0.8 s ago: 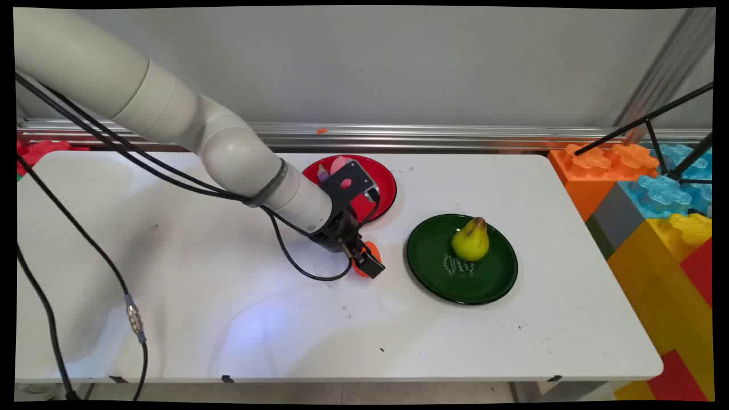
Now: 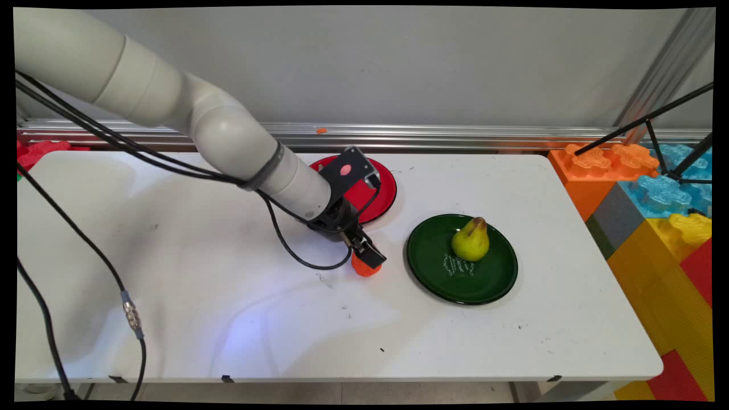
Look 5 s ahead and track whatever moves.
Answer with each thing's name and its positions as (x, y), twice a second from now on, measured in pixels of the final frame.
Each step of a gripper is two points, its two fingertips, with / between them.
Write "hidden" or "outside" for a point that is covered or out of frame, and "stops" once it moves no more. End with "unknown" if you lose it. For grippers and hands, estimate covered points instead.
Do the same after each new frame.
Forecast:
black robot gripper: (378, 265)/(367, 244) (372, 250)/(361, 229) (362, 233)/(354, 210) (338, 209)/(344, 183) (318, 197)/(340, 166) (312, 195)/(342, 161) (312, 197)/(346, 165) (316, 204)/(348, 174) (321, 210)/(351, 181) (324, 211)/(351, 187) (330, 208)/(345, 196)

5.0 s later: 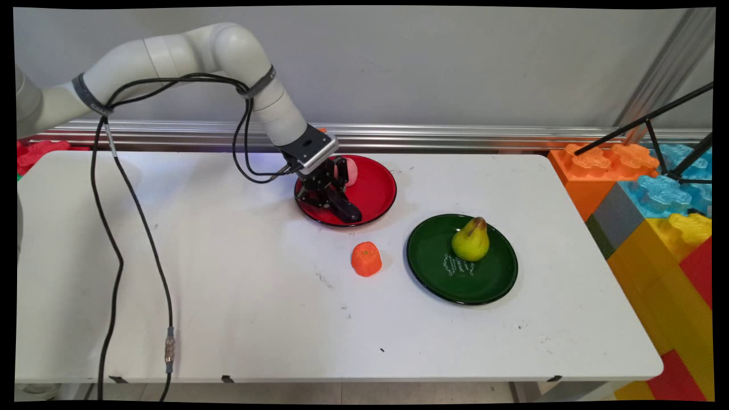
purple eggplant: (337, 199) (339, 196) (342, 182) (340, 173) (339, 177) (337, 182) (334, 209) (335, 241) (335, 263) (335, 279) (335, 296)
black robot gripper: (330, 208)/(345, 196) (332, 203)/(347, 192) (336, 189)/(351, 176) (339, 181)/(351, 166) (340, 185)/(347, 169) (340, 189)/(344, 173) (338, 217)/(341, 201) (339, 249)/(341, 233) (339, 272)/(340, 255) (339, 290)/(339, 272) (338, 307)/(337, 289)

